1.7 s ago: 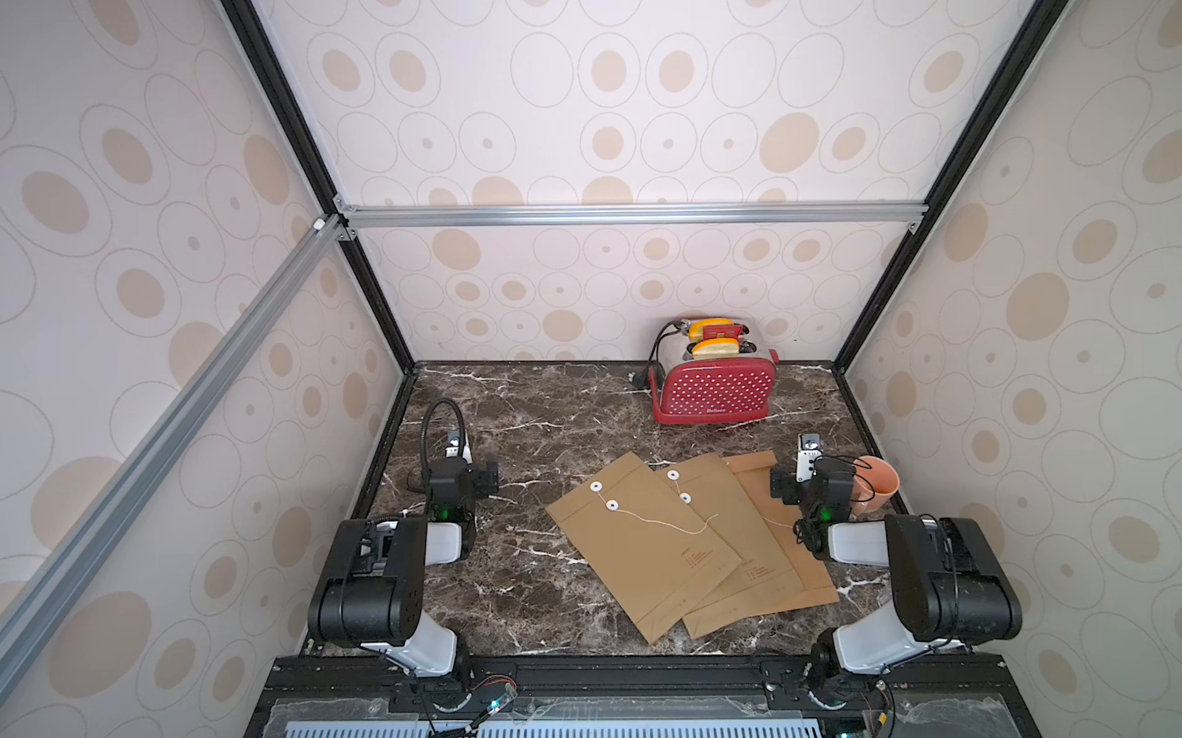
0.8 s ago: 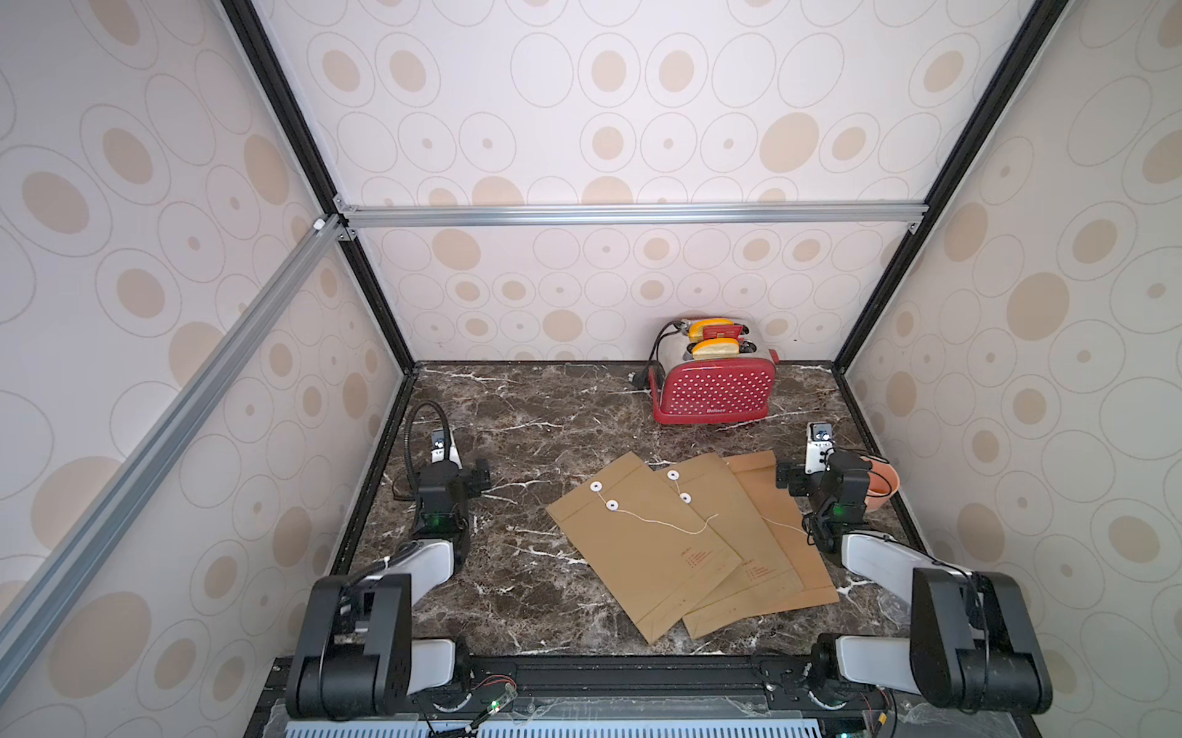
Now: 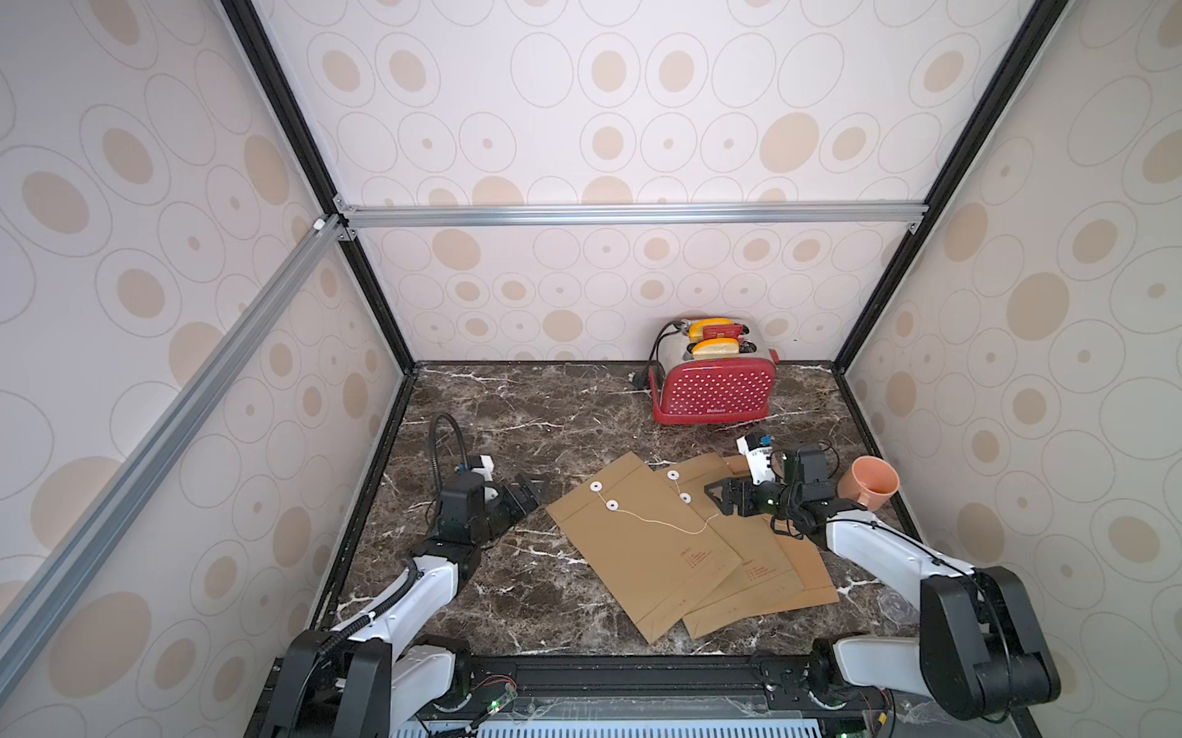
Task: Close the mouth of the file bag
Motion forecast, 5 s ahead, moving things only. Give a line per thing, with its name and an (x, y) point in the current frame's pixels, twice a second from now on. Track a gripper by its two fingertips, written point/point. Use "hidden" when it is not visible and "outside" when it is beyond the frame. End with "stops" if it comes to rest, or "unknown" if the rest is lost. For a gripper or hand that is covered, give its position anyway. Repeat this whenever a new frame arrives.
brown paper file bag with string: (645, 541) (645, 541) (648, 541) (654, 539) (651, 539) (650, 539) (647, 538) (641, 537) (638, 537) (645, 513) (661, 432)
robot's left gripper: (517, 503)/(545, 478) (552, 537)/(580, 513) (568, 529)/(595, 507) (584, 506)/(611, 486) (560, 499)/(588, 477) (567, 516)/(591, 497) (589, 517)/(606, 503) (590, 517)/(603, 507) (594, 513)/(597, 511) (608, 493)/(610, 493) (619, 409)/(620, 410)
robot's right gripper: (706, 489)/(735, 485) (695, 516)/(720, 514) (694, 532)/(717, 530) (683, 539)/(705, 537) (683, 538)/(705, 538) (691, 508)/(713, 509) (687, 508)/(699, 510) (689, 510)/(692, 511) (689, 513)/(690, 513) (714, 477)/(725, 480) (732, 422)/(739, 420)

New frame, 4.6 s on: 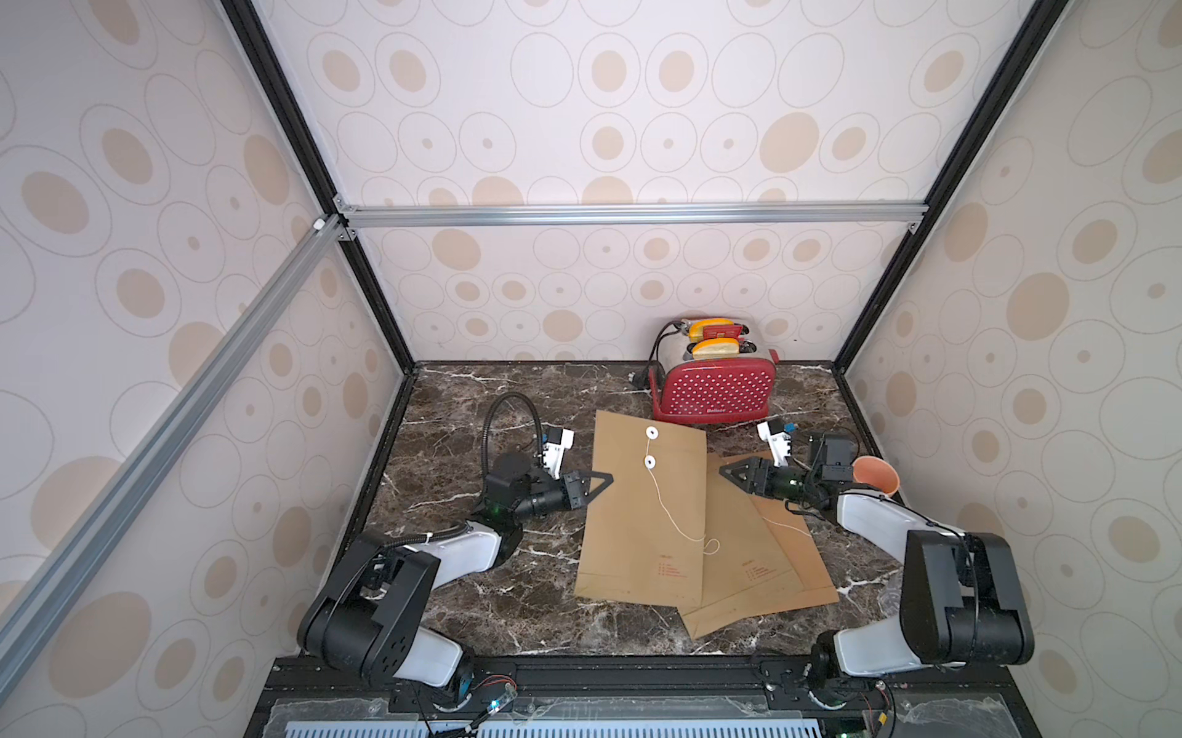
brown paper file bag with string: (646, 507) (665, 413) (666, 394) (669, 383) (673, 378) (672, 380) (670, 387) (669, 395) (670, 370) (667, 386) (667, 397)
robot's left gripper: (611, 480)/(612, 480) (619, 399)/(620, 400) (609, 377)/(610, 379) (611, 381)/(612, 384) (612, 371)/(614, 374) (614, 371)/(620, 381) (619, 371)/(622, 376) (622, 373)/(623, 375) (616, 352)/(618, 356) (617, 375)/(619, 378) (617, 382)/(619, 385)
robot's right gripper: (720, 470)/(730, 474) (736, 411)/(743, 406) (759, 370)/(767, 352) (750, 364)/(754, 343) (739, 366)/(740, 350) (729, 364)/(729, 363) (726, 375)/(726, 374) (727, 395)/(732, 378) (726, 442)/(740, 420) (722, 452)/(739, 431) (717, 447)/(724, 435)

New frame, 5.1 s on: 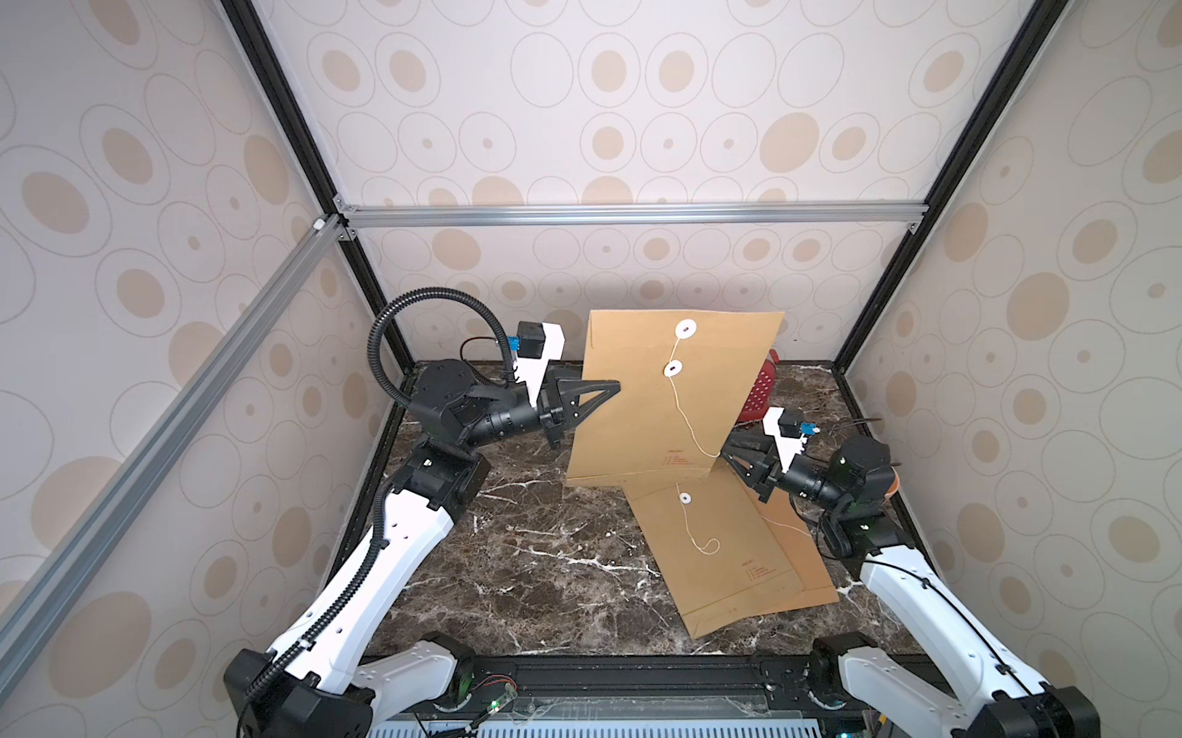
robot's right gripper: (717, 446)/(723, 436) (724, 469)/(738, 449) (690, 472)/(702, 450) (685, 468)/(695, 447) (684, 457)/(690, 446) (691, 457)/(692, 455) (701, 462)/(702, 461) (716, 449)/(717, 448) (691, 465)/(692, 463) (636, 492)/(636, 490) (607, 493)/(607, 491)

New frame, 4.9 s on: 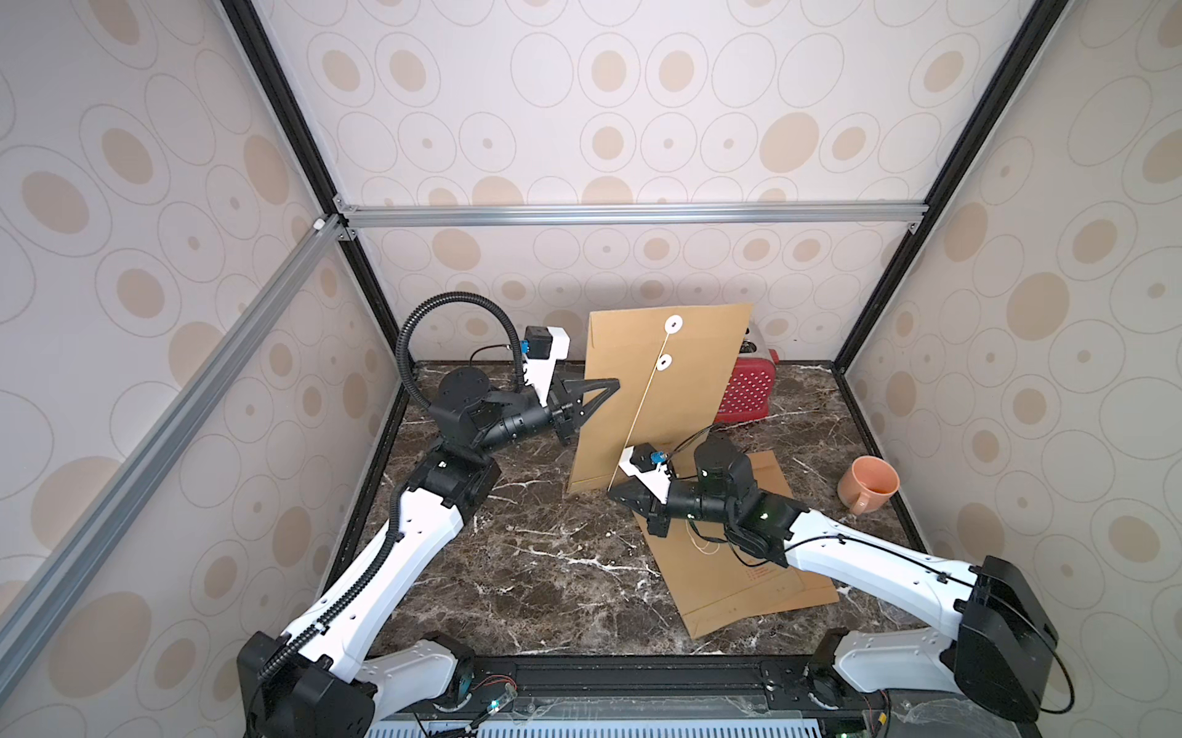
robot's right gripper: (608, 494)/(608, 493) (604, 485)/(605, 484) (655, 464)/(656, 463) (690, 458)/(691, 457) (709, 439)/(710, 438) (770, 370)/(771, 369) (788, 352)/(789, 352) (795, 337)/(796, 336) (797, 326)/(798, 326) (758, 283)/(760, 283) (723, 260)/(724, 259)

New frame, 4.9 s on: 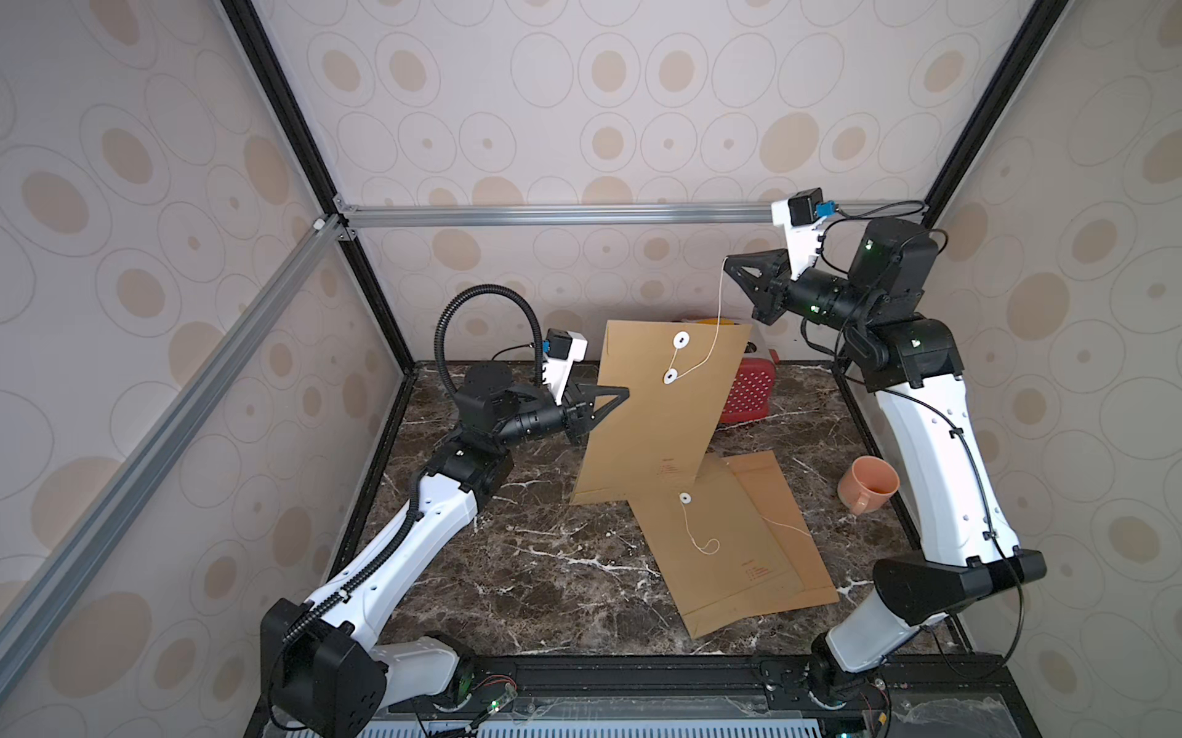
robot's right gripper: (724, 263)/(725, 262) (719, 245)/(720, 244) (695, 258)/(696, 257) (644, 304)/(645, 302) (620, 323)/(621, 321) (597, 336)/(597, 334) (577, 344)/(577, 342) (614, 381)/(615, 379) (648, 411)/(649, 410) (655, 439)/(656, 438) (673, 439)/(674, 438)

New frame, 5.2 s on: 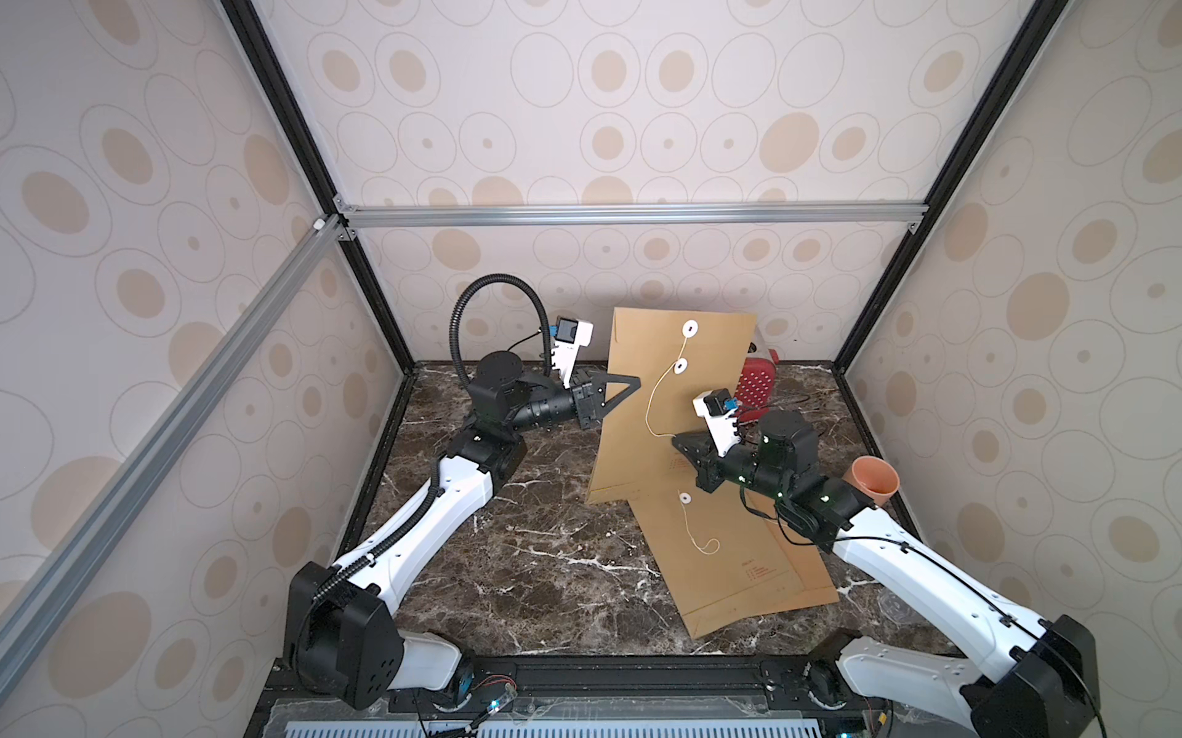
robot's right gripper: (675, 440)/(676, 439) (687, 442)/(688, 441) (703, 445)/(703, 444) (720, 416)/(721, 415) (766, 370)/(767, 370) (776, 355)/(777, 355) (778, 341)/(779, 340) (781, 332)/(782, 331) (777, 361)/(779, 361) (782, 349)/(783, 349) (775, 307)/(776, 306)

